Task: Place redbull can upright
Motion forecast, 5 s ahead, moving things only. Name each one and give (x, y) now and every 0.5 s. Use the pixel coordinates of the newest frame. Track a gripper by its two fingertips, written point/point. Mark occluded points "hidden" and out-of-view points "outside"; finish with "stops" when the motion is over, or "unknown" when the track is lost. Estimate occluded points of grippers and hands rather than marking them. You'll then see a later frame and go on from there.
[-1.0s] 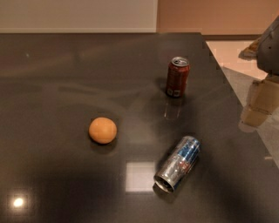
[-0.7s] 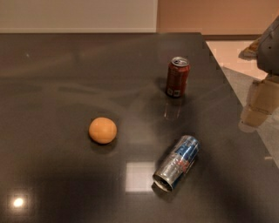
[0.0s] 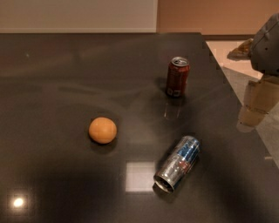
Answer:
blue and silver Red Bull can: (177, 164) (177, 164) (177, 164) (176, 164) (177, 163) (177, 164) (178, 159) (179, 148) (180, 129) (180, 123) (180, 122)
robot gripper: (227, 58)/(242, 130) (208, 68)/(235, 141) (170, 95)/(219, 169) (156, 121)/(215, 187) (147, 136)/(214, 198) (153, 157)/(197, 194) (158, 158)/(185, 183) (160, 145)/(182, 169) (163, 123)/(180, 146) (165, 111)/(177, 136) (168, 108)/(175, 133)

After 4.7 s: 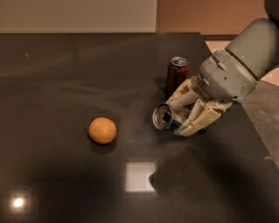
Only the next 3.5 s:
blue and silver Red Bull can: (180, 121) (180, 122) (179, 124) (178, 124) (177, 124) stops
robot gripper: (166, 108)/(176, 133) (170, 108)/(175, 133) (174, 109)/(173, 133) (176, 109)/(172, 133) (176, 109)/(172, 131) (176, 109)/(171, 129) (177, 110)/(171, 130) (177, 111)/(172, 132)

